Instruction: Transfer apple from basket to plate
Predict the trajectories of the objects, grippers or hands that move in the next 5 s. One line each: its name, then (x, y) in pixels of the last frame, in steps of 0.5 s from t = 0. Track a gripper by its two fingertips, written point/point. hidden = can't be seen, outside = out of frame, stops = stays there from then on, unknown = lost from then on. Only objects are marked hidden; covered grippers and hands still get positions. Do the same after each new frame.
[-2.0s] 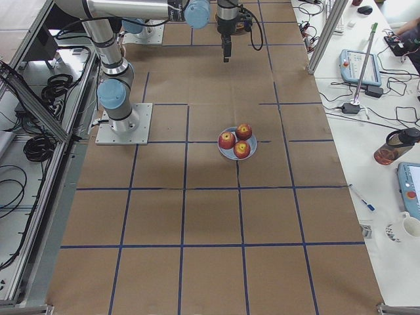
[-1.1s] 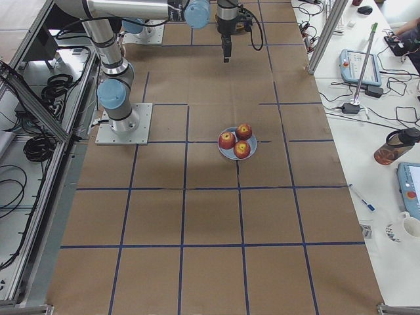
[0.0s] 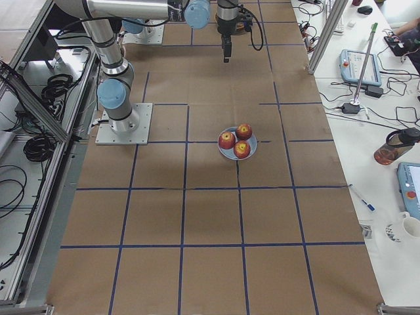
right gripper: outside outside (232, 10)/(235, 5) (232, 15)/(235, 10) (232, 21)/(235, 15) (232, 22)/(235, 17) (234, 22)/(237, 17) (236, 23)/(239, 18) (237, 31)/(240, 26) (237, 49)/(241, 44) (237, 64)/(241, 58)

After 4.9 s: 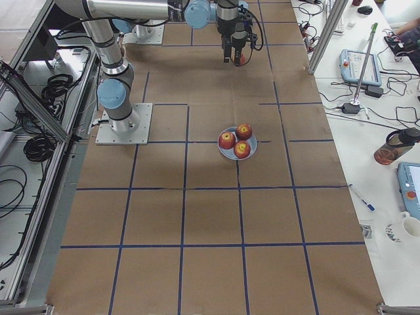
red-yellow apple: (240, 59) (238, 62) (236, 65) stops
left gripper: (226, 62)/(226, 56) (226, 62)/(226, 56) (226, 62)/(226, 56) (227, 62)/(227, 56) (228, 62)/(228, 55) (229, 61)/(229, 55) (233, 56)/(232, 50) (235, 55)/(235, 49) (237, 58)/(236, 52) (238, 65)/(237, 58) (237, 70)/(236, 64)
right gripper: (237, 64)/(241, 58) (236, 66)/(239, 60) (234, 69)/(238, 62) (233, 68)/(237, 62) (233, 55)/(237, 49) (233, 41)/(236, 36) (232, 22)/(235, 17) outside outside outside outside

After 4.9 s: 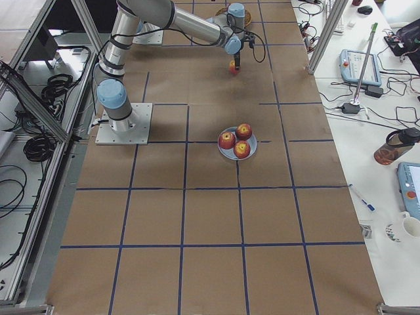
red-yellow apple: (235, 67) (235, 67) (237, 70) (240, 80) (244, 90) (243, 108) (241, 125) (240, 128) (239, 131) stops
left gripper: (238, 70)/(236, 64) (237, 71)/(236, 64) (238, 75)/(237, 68) (242, 85)/(240, 78) (247, 96)/(243, 89) (247, 114)/(242, 106) (245, 132)/(239, 124) (245, 135)/(239, 126) (245, 136)/(239, 128) (248, 132)/(241, 123) (249, 123)/(242, 114)

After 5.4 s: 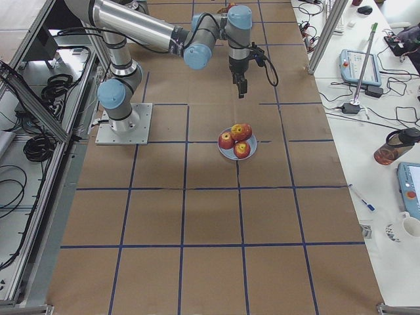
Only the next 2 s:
left gripper: (241, 98)/(237, 90) (227, 69)/(226, 62) (226, 65)/(226, 58) stops

